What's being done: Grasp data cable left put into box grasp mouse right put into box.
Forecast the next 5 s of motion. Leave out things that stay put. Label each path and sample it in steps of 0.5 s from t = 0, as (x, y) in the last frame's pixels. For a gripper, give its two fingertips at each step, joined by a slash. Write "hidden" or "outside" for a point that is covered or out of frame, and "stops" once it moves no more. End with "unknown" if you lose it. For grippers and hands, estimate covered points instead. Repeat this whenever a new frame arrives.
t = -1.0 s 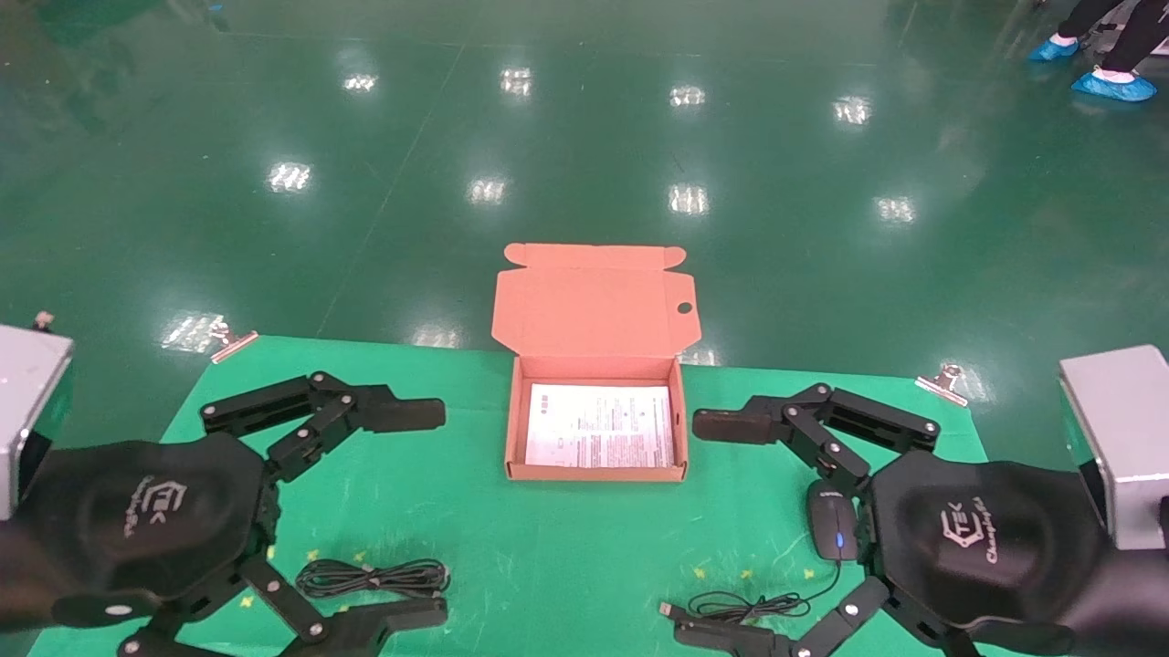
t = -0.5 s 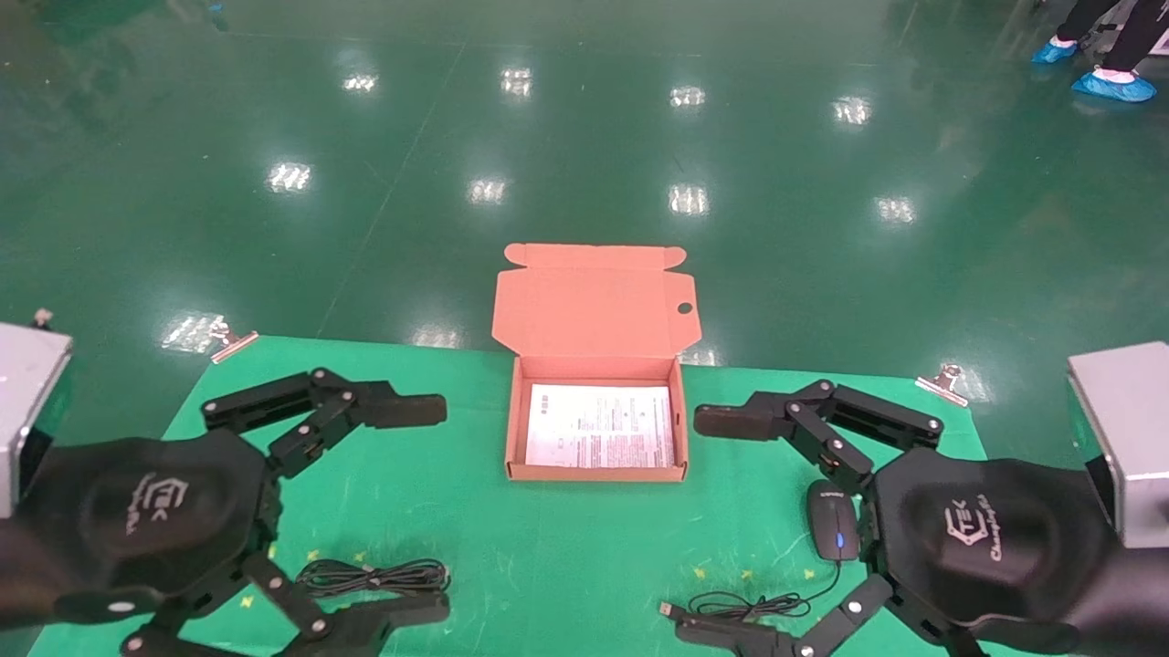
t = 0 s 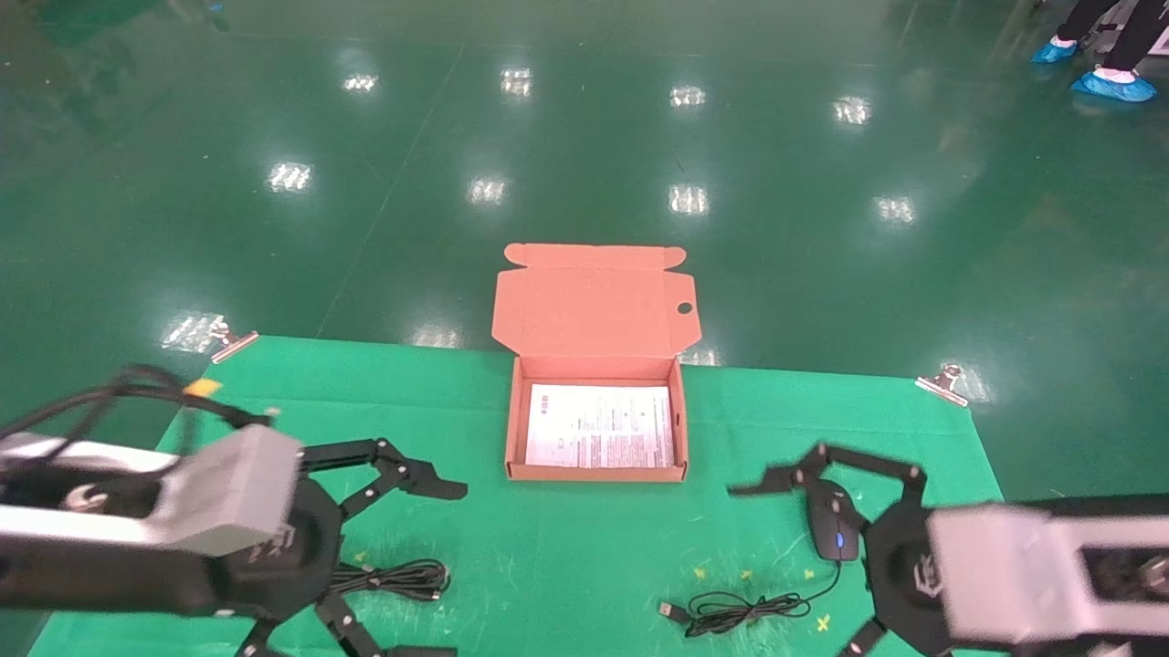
coiled black data cable: (373, 579) (373, 579) (373, 579) (373, 579) (373, 579) (373, 579) (373, 579) (373, 579) (374, 571) (378, 401) (421, 255)
black wired mouse: (831, 520) (831, 520) (831, 520) (831, 520) (831, 520) (831, 520) (831, 520) (831, 520) (831, 520) (802, 424) (648, 272)
robot's left gripper: (446, 651)/(460, 521) outside/(434, 559) (377, 645)/(405, 562) (378, 639)/(393, 562) (371, 625)/(381, 553) (361, 619)/(371, 548) (364, 615)/(372, 554) (370, 603)/(374, 569) (372, 576)/(373, 564) (389, 415)/(390, 405) (424, 270)/(424, 260)
robot's right gripper: (754, 655)/(739, 524) (826, 647)/(778, 559) (825, 644)/(778, 568) outside/(767, 579) (785, 655)/(756, 579) (784, 651)/(757, 578) (780, 646)/(757, 584) (771, 632)/(758, 598) (770, 591)/(766, 581) (778, 381)/(778, 374) (658, 175)/(659, 168)

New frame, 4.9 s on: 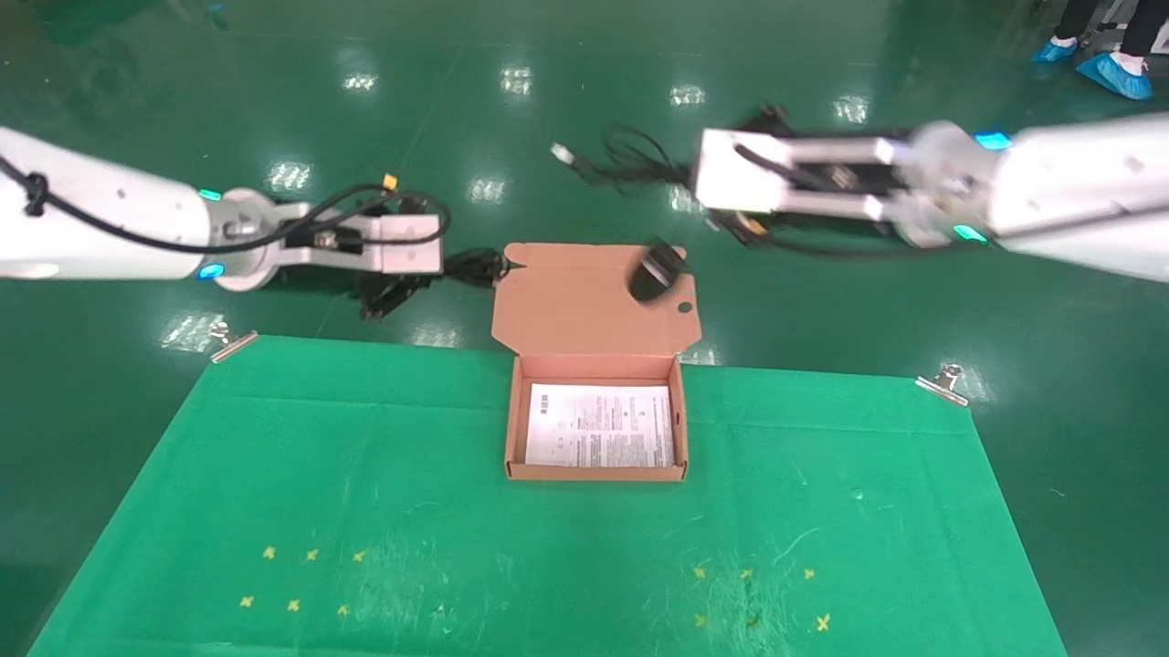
coiled black data cable: (422, 268) (417, 201) (366, 249) (336, 278) (336, 279) (352, 286) (434, 319) (504, 353) (558, 385) (590, 401) (588, 400)
black wired mouse: (656, 272) (616, 270) (602, 329) (589, 379) (577, 413) (569, 441) (575, 446) stops
robot's left gripper: (420, 293)/(420, 283) (418, 226)/(418, 216) (371, 270)/(371, 261) (335, 291)/(335, 282) (334, 292)/(333, 283) (335, 293)/(335, 284) (404, 317)/(404, 308) (519, 367)/(520, 358) (571, 410)/(572, 401) (576, 413)/(577, 402) (538, 320)/(536, 293)
robot's right gripper: (685, 203)/(685, 196) (602, 143)/(602, 135) (585, 213)/(585, 206) (550, 303)/(550, 297) (572, 360)/(573, 354) (592, 380)/(594, 373) (627, 363)/(632, 344) (720, 342)/(733, 297) (757, 362)/(775, 295) (762, 370)/(781, 297) (775, 314)/(794, 236)

